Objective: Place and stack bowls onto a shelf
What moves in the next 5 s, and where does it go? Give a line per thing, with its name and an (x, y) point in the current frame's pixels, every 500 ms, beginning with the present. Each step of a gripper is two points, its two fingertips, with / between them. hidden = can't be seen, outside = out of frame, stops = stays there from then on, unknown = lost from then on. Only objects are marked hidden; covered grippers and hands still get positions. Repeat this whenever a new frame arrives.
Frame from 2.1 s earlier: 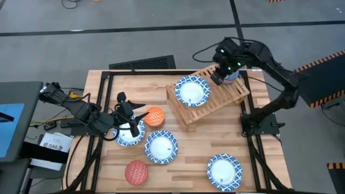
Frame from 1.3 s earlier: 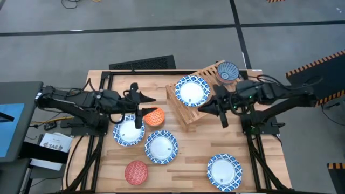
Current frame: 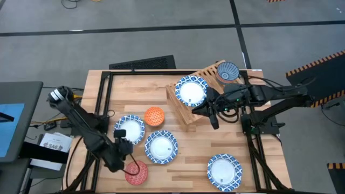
blue patterned plate: (129, 130) (129, 130) (129, 128) (131, 116) (152, 104) (179, 93) (194, 88) (194, 90) stops
robot's left gripper: (130, 147)/(129, 153) (129, 143)/(129, 149) (129, 139)/(129, 143) (127, 128)/(127, 128) (149, 98)/(149, 98) (179, 99)/(179, 99) (187, 96)/(187, 96) (188, 95)/(187, 97) (188, 92)/(187, 99) (173, 96)/(173, 103) (148, 100)/(148, 106)
robot's right gripper: (192, 113)/(192, 111) (192, 113)/(192, 111) (192, 113)/(192, 112) (192, 113)/(192, 111) (191, 105)/(191, 103) (205, 91)/(204, 89) (203, 93)/(202, 90) (202, 93)/(202, 91) (202, 93)/(202, 91) (200, 96)/(200, 93) (200, 96)/(199, 94)

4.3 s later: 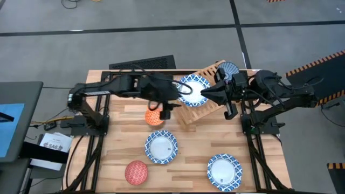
orange patterned bowl: (155, 116) (155, 116) (155, 116) (155, 116) (155, 116) (155, 116) (155, 116) (155, 122) (149, 105) (154, 104) (160, 103)
blue patterned plate: (161, 147) (161, 147) (161, 147) (161, 147) (161, 147) (161, 147) (161, 147) (163, 157) (166, 159) stops
robot's left gripper: (182, 97)/(181, 105) (156, 101)/(156, 108) (146, 99)/(146, 105) (147, 95)/(148, 99) (140, 109)/(144, 112) (145, 115)/(149, 116) (146, 115)/(150, 116) (149, 117)/(150, 117) (144, 99)/(145, 99) (155, 97)/(155, 97) (154, 95)/(155, 95)
robot's right gripper: (202, 94)/(201, 91) (200, 96)/(199, 94) (200, 96)/(199, 94) (200, 96)/(199, 94) (199, 98)/(199, 96) (198, 100)/(198, 98) (198, 100)/(198, 98) (198, 101)/(198, 98) (184, 104)/(184, 102) (179, 122)/(180, 118) (173, 111)/(177, 105)

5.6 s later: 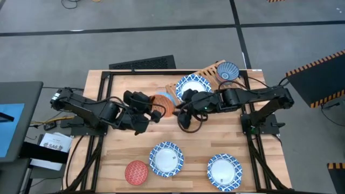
orange patterned bowl: (163, 104) (158, 133) (164, 139) (169, 144) (168, 143) (168, 141) (168, 140) (168, 138) (168, 137) (171, 137) (190, 144)
robot's left gripper: (156, 98)/(156, 98) (156, 123)/(156, 123) (163, 133)/(163, 133) (170, 135)/(170, 135) (172, 132)/(172, 132) (169, 132)/(169, 132) (169, 129)/(169, 129) (170, 126)/(170, 127) (171, 124)/(172, 127) (171, 125)/(173, 130) (186, 115)/(187, 120)
robot's right gripper: (173, 113)/(176, 107) (181, 140)/(178, 131) (181, 153)/(177, 146) (180, 153)/(176, 146) (180, 153)/(177, 147) (182, 150)/(179, 145) (184, 150)/(181, 146) (182, 147)/(182, 146) (181, 145)/(181, 144) stops

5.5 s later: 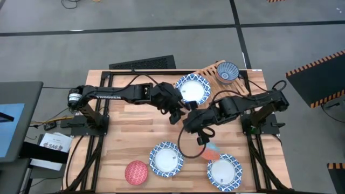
orange patterned bowl: (209, 151) (210, 152) (211, 144) (216, 140) (223, 144) (222, 149) (219, 147) (218, 138) (216, 120) (215, 85) (230, 71)
blue patterned plate: (224, 172) (234, 182) (229, 180) (226, 178) (226, 178) (227, 181) stops
robot's left gripper: (183, 106)/(185, 111) (182, 111)/(184, 117) (164, 86)/(166, 93) (151, 87)/(152, 90) (151, 93)/(151, 93) (152, 95)/(152, 95) (152, 95)/(152, 95) (151, 94)/(151, 94) (144, 89)/(144, 89) (145, 90)/(145, 90) (146, 92)/(146, 92)
robot's right gripper: (188, 131)/(188, 131) (204, 136)/(204, 136) (219, 154)/(219, 152) (216, 152)/(216, 150) (224, 142)/(226, 138) (227, 141)/(234, 137) (225, 146)/(231, 142) (226, 145)/(228, 144) (227, 148)/(227, 148) (220, 85)/(221, 85) (238, 72)/(239, 72)

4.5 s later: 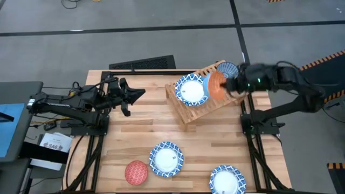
orange patterned bowl: (215, 85) (230, 71) (229, 67) (229, 66) (229, 68) stops
robot's left gripper: (145, 90)/(145, 90) (146, 92)/(146, 92) (146, 93)/(146, 93) (146, 91)/(146, 91) (146, 91)/(146, 91) (146, 91)/(146, 91) (146, 91)/(146, 91) (145, 90)/(145, 90) (145, 88)/(145, 88) (144, 85)/(144, 85) (143, 83)/(143, 83)
robot's right gripper: (220, 85)/(221, 85) (238, 72)/(239, 72) (237, 68)/(238, 69) (237, 67)/(238, 67) (237, 71)/(238, 71) (238, 71)/(239, 71) (235, 70)/(241, 71) (244, 68)/(247, 68) (236, 66)/(236, 66) (240, 64)/(240, 64) (239, 65)/(239, 65)

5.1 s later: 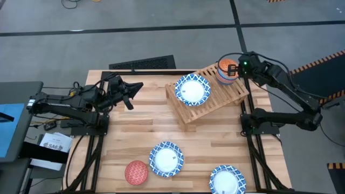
blue patterned plate: (166, 159) (166, 159) (166, 159) (166, 159) (166, 159) (166, 159) (166, 159) (166, 159) (166, 159) (165, 148) (174, 119)
robot's left gripper: (143, 83)/(143, 83) (143, 83)/(143, 83) (144, 85)/(144, 85) (144, 87)/(145, 87) (145, 100)/(146, 107) (151, 126)/(151, 136) (159, 143)/(162, 150) (157, 141)/(162, 147) (155, 146)/(160, 152) (159, 134)/(159, 134) (161, 107)/(161, 107)
robot's right gripper: (239, 65)/(239, 65) (236, 63)/(236, 63) (214, 93)/(214, 93) (206, 100)/(206, 99) (199, 100)/(199, 97) (199, 121)/(198, 113) (210, 139)/(208, 131) (212, 142)/(210, 134) (211, 140)/(209, 132) (210, 139)/(208, 131) (218, 132)/(214, 123)

